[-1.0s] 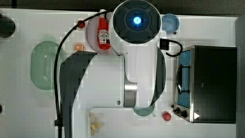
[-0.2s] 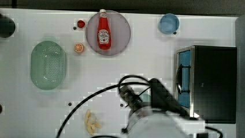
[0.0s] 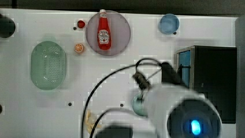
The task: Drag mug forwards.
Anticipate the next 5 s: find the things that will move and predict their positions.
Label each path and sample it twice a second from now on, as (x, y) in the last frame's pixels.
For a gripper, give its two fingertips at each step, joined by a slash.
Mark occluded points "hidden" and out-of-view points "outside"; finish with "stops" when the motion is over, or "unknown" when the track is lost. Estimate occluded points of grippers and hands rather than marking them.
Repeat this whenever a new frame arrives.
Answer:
green mug: (144, 105) (144, 105) hidden hidden hidden hidden hidden (146, 78) (148, 64) (148, 53) (148, 43)
gripper: (156, 102)/(141, 80) (150, 105)/(144, 87) (148, 100)/(147, 83) (146, 102)/(146, 86) (141, 98)/(140, 91) (142, 90)/(142, 85) (145, 82)/(145, 77) (147, 65)/(147, 60) (149, 54)/(148, 48) (148, 45)/(148, 41) (146, 35)/(145, 30)

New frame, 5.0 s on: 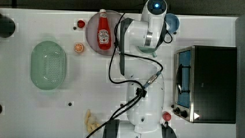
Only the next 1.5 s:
gripper: (146, 35)/(146, 30) (144, 35)/(143, 25) (142, 41)/(141, 26) (142, 43)/(140, 26)

